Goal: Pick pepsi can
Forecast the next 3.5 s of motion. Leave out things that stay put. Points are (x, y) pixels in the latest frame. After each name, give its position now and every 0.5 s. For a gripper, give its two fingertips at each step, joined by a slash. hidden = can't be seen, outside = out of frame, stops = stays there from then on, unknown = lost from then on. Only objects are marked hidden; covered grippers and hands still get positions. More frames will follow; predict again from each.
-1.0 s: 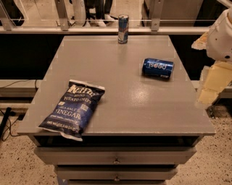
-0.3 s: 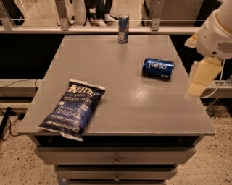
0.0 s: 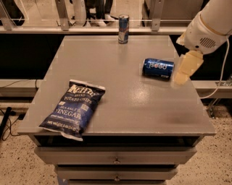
blue Pepsi can: (158, 68) (158, 68) (158, 68) (159, 68) (161, 66) (160, 61) (154, 53) (149, 46)
robot gripper with yellow fingers: (176, 86)/(178, 42) (158, 77)/(166, 43) (148, 74)/(159, 45) (147, 74)/(157, 51) (149, 72)/(154, 59) (149, 67)/(153, 53) (144, 57)/(148, 44) (138, 48)/(144, 36)

